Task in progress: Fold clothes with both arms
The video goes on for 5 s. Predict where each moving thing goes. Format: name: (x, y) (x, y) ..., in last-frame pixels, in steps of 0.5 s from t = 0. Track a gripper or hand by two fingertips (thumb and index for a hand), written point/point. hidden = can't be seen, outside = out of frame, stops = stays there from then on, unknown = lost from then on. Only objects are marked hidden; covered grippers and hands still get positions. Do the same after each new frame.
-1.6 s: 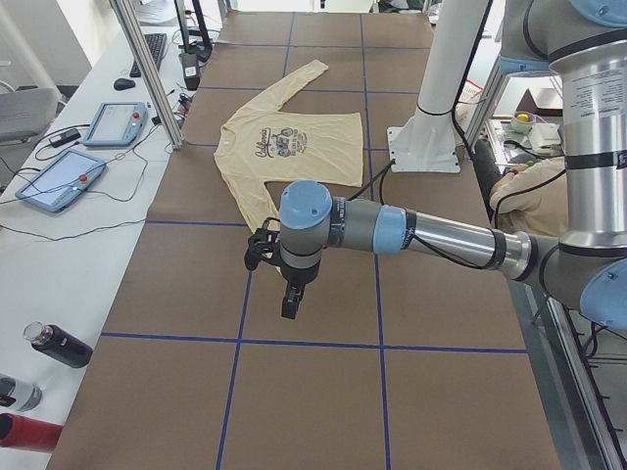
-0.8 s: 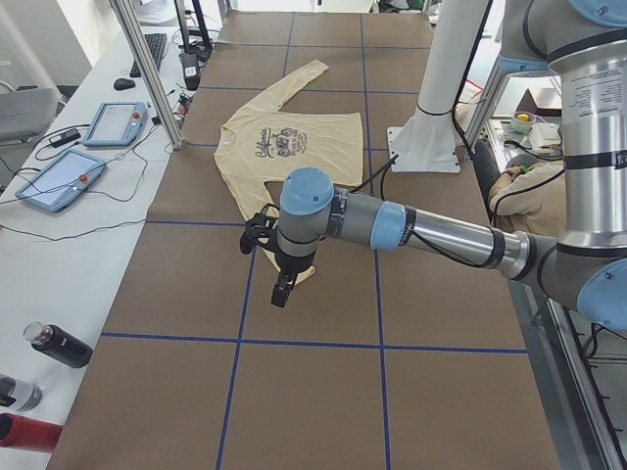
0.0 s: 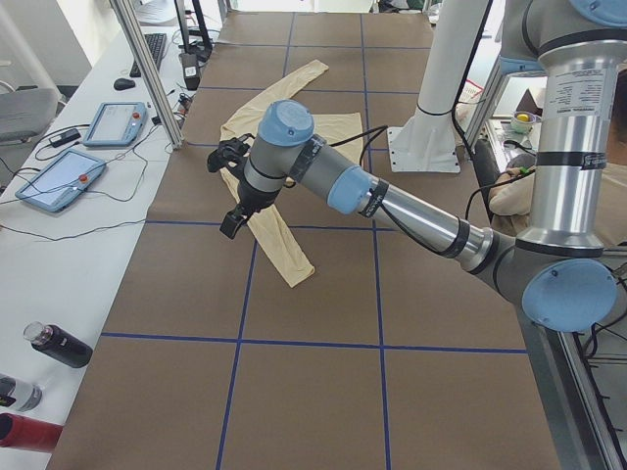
small green handheld item: hidden hidden hidden (529, 144) (530, 137) (528, 126) (526, 116) (520, 128) (519, 134) (520, 137) (522, 141)
hand on the left: (524, 170)/(518, 168) (526, 166)/(522, 162) (529, 161)/(526, 155) (530, 154)/(527, 146) (530, 143)/(525, 134) (530, 130)/(525, 121) (531, 119)/(526, 110) (525, 128)/(521, 120) (523, 131)/(519, 124) stops
robot's right gripper: (301, 2)/outside (299, 21)/(296, 14) (309, 46)/(308, 39) (314, 59)/(313, 52) (315, 66)/(314, 60) (316, 67)/(315, 62) (315, 65)/(315, 65) (305, 59)/(305, 59) (275, 56)/(275, 56) (260, 80)/(260, 80) (248, 125)/(248, 125)

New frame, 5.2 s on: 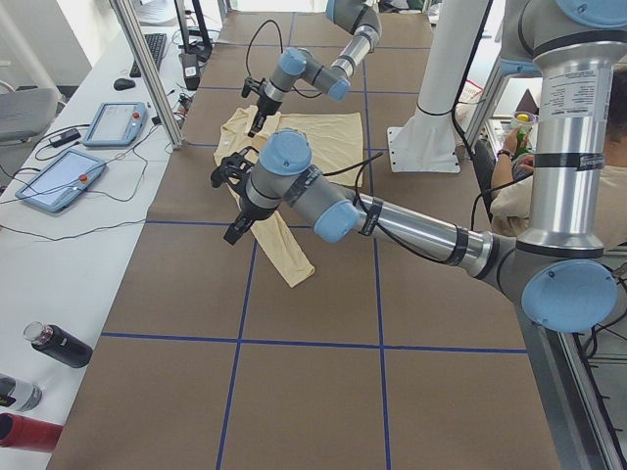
robot's left gripper: (233, 239)/(256, 214) (233, 239)/(255, 215) (233, 238)/(256, 213) (243, 232)/(265, 209) (259, 249)/(273, 224) (278, 274)/(288, 249) (286, 284)/(292, 263) (284, 286)/(288, 269) (285, 286)/(289, 271) (287, 286)/(291, 272) (290, 285)/(292, 276)
robot's right gripper: (251, 138)/(251, 138) (257, 154)/(257, 153) (250, 154)/(254, 145) (247, 120)/(253, 106) (266, 68)/(267, 57) (292, 36)/(289, 26) (302, 22)/(299, 14) stops

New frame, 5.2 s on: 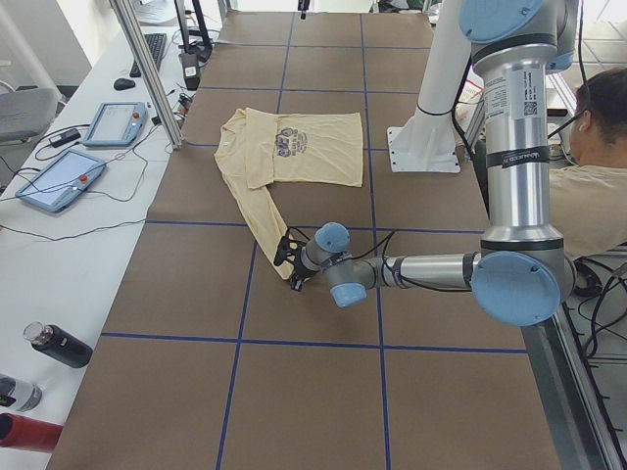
yellow long-sleeve shirt: (280, 164) (280, 164) (281, 160) (282, 157) (283, 153) stops
hand on the right: outside outside outside (522, 153)/(516, 156) (525, 152)/(519, 155) (527, 152)/(522, 154) (528, 151)/(523, 154) outside outside outside (568, 132)/(568, 121)
robot's left gripper: (291, 282)/(292, 278) (291, 273)/(291, 272) (278, 227)/(278, 227) (262, 157)/(262, 157) (248, 113)/(248, 113) (255, 105)/(255, 104) (259, 105)/(259, 105) (260, 100)/(255, 90) (270, 97)/(265, 80) (287, 115)/(286, 96) (310, 147)/(313, 127)
robot's right gripper: (303, 21)/(300, 13) (303, 21)/(300, 13) (302, 21)/(299, 13) (302, 22)/(299, 14) (301, 22)/(298, 14) (301, 22)/(298, 14) (301, 22)/(298, 14) (301, 22)/(298, 14) (300, 24)/(298, 17) (303, 39)/(302, 33) (318, 64)/(318, 57)

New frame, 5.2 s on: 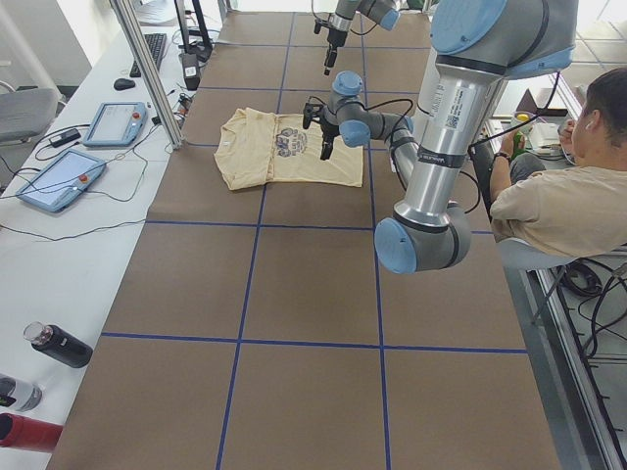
robot's left gripper: (322, 159)/(324, 139) (348, 181)/(349, 162) (356, 188)/(356, 170) (356, 189)/(356, 175) (357, 188)/(357, 178) (357, 183)/(357, 182) (357, 178)/(357, 178) stops
robot's right gripper: (326, 76)/(326, 68) (337, 88)/(337, 79) (337, 88)/(337, 79) (337, 88)/(337, 79) (337, 88)/(337, 79) (338, 88)/(337, 79) (343, 97)/(342, 87) (350, 111)/(349, 101) (356, 116)/(355, 109) stops

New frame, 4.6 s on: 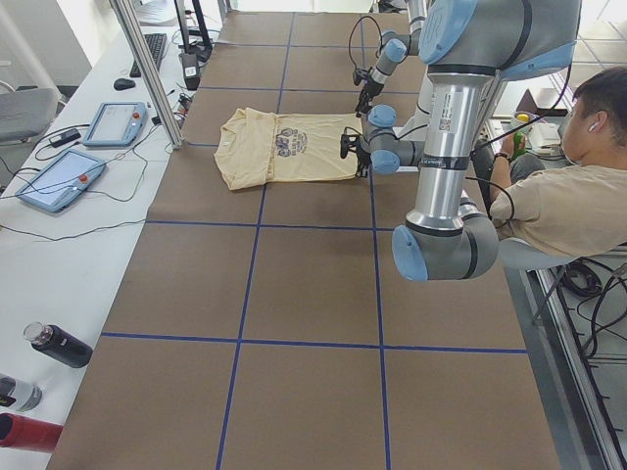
yellow long-sleeve shirt: (285, 148) (285, 148) (289, 146) (294, 144) (299, 142) (301, 143) (303, 146) (304, 149) stops
robot's left gripper: (357, 175)/(357, 175) (357, 175)/(357, 175) (357, 174)/(357, 174) (358, 170)/(358, 170) (371, 148)/(371, 147) (391, 122)/(391, 122) (368, 136)/(368, 135) (326, 147)/(326, 147) (307, 155)/(307, 154) (292, 170)/(292, 169) (284, 179)/(284, 179)
robot's right gripper: (358, 118)/(358, 112) (358, 118)/(358, 113) (358, 116)/(358, 115) (357, 113)/(357, 113) (359, 90)/(359, 90) (379, 66)/(379, 66) (354, 77)/(354, 77) (317, 80)/(317, 80) (296, 94)/(296, 93) (285, 103)/(285, 103) (281, 111)/(281, 110)

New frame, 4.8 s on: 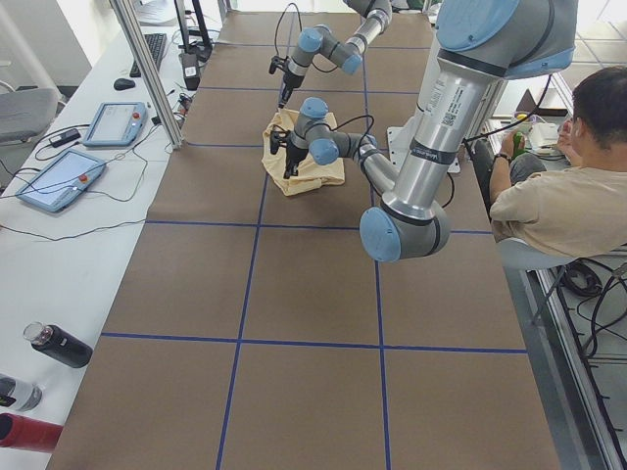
yellow long-sleeve shirt: (303, 152) (303, 152) (303, 152) (303, 152) (303, 152) (303, 152) (303, 152) (302, 152) (302, 152) (293, 160) (281, 169)
hand on the right: (567, 133)/(568, 122) outside outside outside outside outside outside outside outside (535, 164)/(530, 164) (531, 148)/(528, 143)
robot's left gripper: (286, 178)/(286, 177) (280, 180)/(280, 176) (283, 179)/(286, 162) (311, 184)/(313, 164) (338, 187)/(337, 168) (342, 185)/(342, 172) (344, 183)/(344, 173) (345, 177)/(345, 177) (337, 180)/(337, 180) (311, 197)/(311, 197) (258, 210)/(258, 210)
robot's right gripper: (282, 109)/(282, 109) (278, 112)/(280, 107) (274, 103)/(277, 92) (273, 92)/(274, 80) stops

